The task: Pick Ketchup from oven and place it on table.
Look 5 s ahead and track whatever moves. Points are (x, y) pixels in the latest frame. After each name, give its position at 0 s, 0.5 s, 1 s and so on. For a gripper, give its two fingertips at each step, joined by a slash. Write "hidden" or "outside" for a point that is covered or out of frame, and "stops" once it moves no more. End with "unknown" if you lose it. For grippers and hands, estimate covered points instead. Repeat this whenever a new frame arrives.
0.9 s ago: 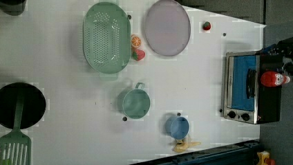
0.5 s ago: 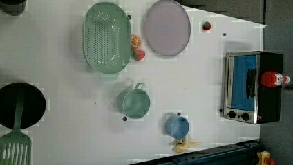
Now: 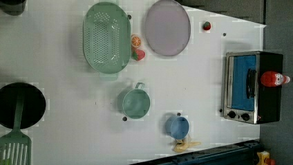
red ketchup bottle: (274, 79) (274, 79) (274, 79) (274, 79) (274, 80) (274, 80) (283, 78) (286, 69) (261, 67) (218, 71) (202, 84)
robot gripper: outside outside outside (281, 69)/(282, 91) (278, 70)/(278, 89) (276, 72)/(277, 88) outside outside outside (211, 69)/(225, 81) (195, 81)/(207, 91)

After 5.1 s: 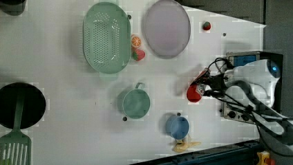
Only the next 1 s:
red ketchup bottle: (198, 87) (192, 84) (187, 81)
robot gripper: (191, 84)/(203, 94) (202, 71)/(213, 84) (213, 58)/(224, 75)

